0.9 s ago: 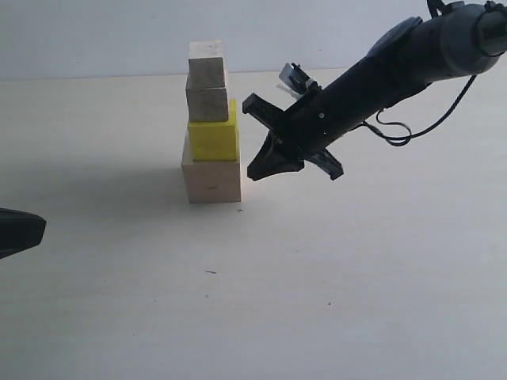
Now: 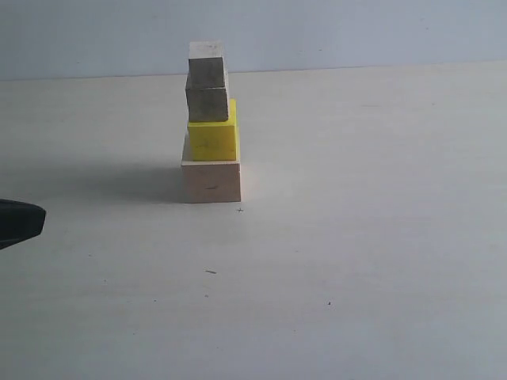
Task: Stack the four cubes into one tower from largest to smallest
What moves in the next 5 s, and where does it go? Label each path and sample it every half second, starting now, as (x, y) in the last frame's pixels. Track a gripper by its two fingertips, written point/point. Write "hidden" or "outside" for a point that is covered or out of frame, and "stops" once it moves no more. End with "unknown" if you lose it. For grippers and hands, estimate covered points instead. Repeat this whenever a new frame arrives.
robot's left gripper: (45, 221)/(46, 221) (45, 213)/(46, 213) (43, 210)/(44, 211) outside outside outside outside outside stops

